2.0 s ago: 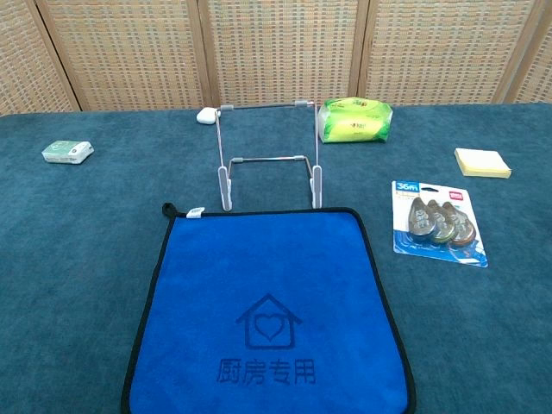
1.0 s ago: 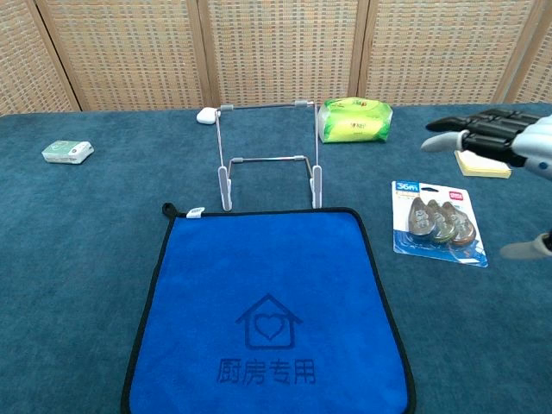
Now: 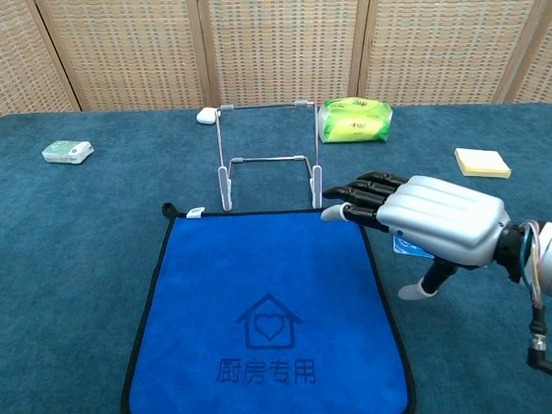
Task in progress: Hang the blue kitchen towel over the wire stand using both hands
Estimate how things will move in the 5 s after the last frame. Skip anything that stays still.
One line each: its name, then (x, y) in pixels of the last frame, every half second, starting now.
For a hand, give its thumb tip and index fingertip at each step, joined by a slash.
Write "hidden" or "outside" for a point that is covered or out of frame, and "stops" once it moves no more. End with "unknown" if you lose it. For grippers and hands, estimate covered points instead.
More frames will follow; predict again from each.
blue kitchen towel: (267, 309) (267, 309) (266, 309) (262, 309) (259, 309) stops
left robot hand: outside outside outside outside outside outside (69, 277)/(148, 192) (110, 289)/(185, 204) (131, 299)/(204, 212) (147, 301)/(218, 216) (161, 298)/(230, 221)
right robot hand: (399, 294)/(322, 217) (392, 299)/(313, 230) (368, 299)/(294, 240) (353, 285)/(304, 259) (343, 276)/(317, 271) (340, 274)/(320, 274) (344, 268)/(323, 266) (346, 262)/(323, 260) stops

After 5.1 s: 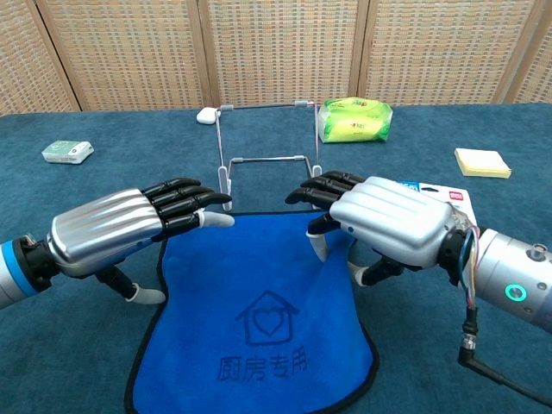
blue kitchen towel: (258, 306) (260, 304) (262, 298) (263, 273) (266, 206) (272, 124) (280, 68) (273, 63) (260, 85) (259, 110) (264, 126)
left robot hand: (164, 298)/(233, 222) (173, 284)/(218, 245) (175, 274)/(188, 260) (169, 246)/(171, 237) (172, 176)/(175, 163) (183, 91)/(184, 74) (195, 28)/(192, 16) (185, 25)/(181, 14) (166, 55)/(163, 40) (168, 85)/(165, 71) (175, 103)/(176, 78)
right robot hand: (347, 263)/(324, 260) (349, 261)/(326, 258) (353, 258)/(330, 254) (348, 230)/(323, 224) (339, 144)/(310, 133) (346, 54)/(319, 40) (354, 11)/(329, 5) (351, 16)/(330, 10) (344, 44)/(329, 29) (341, 72)/(327, 59) (346, 88)/(330, 71)

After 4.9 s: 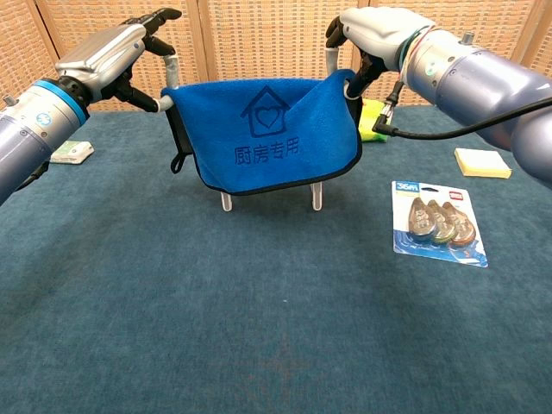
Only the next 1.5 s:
blue kitchen towel: (264, 124) (266, 135) (267, 145) (263, 147)
left robot hand: (174, 100)/(172, 88) (177, 113)/(191, 40) (170, 124)/(183, 30) (142, 116)/(152, 15)
right robot hand: (346, 86)/(332, 74) (347, 93)/(320, 57) (348, 114)/(318, 40) (386, 120)/(353, 30)

